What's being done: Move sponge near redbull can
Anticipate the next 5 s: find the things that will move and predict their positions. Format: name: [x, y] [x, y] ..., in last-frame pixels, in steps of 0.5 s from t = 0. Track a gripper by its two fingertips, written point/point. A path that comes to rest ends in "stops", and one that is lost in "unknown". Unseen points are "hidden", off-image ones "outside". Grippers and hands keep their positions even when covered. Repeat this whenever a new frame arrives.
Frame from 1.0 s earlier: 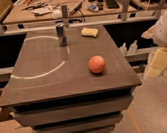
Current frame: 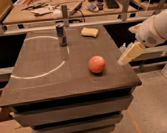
robot gripper: [120, 63]/[129, 29] [119, 53]/[132, 22] [115, 47]/[130, 20] [108, 41]/[125, 18] [103, 40]/[119, 19] [99, 39]/[112, 20] [93, 37]/[105, 20] [89, 37]/[99, 23] [89, 36]/[93, 29] [90, 34]/[92, 29] [91, 32]/[91, 28]

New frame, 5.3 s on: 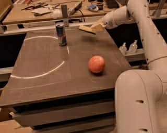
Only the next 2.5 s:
yellow sponge: [88, 30] [84, 34] [80, 38] [77, 42] [76, 44] [75, 45]
robot gripper: [92, 30]/[91, 28] [88, 34]/[87, 31] [84, 38]/[83, 35] [81, 42]/[81, 36] [80, 46]/[81, 34] [80, 49]/[81, 32]

